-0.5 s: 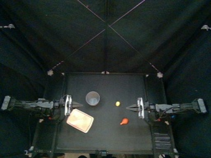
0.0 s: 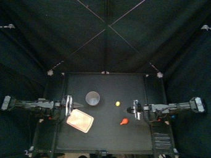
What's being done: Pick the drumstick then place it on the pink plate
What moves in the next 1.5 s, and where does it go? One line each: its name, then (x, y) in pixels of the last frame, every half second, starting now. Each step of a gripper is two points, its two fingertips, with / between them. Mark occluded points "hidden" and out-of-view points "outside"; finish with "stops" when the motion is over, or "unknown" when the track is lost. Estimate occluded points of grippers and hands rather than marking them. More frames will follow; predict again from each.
right gripper: (124, 111)/(124, 111) (126, 110)/(127, 118) (125, 113)/(127, 121) (124, 116)/(127, 124)

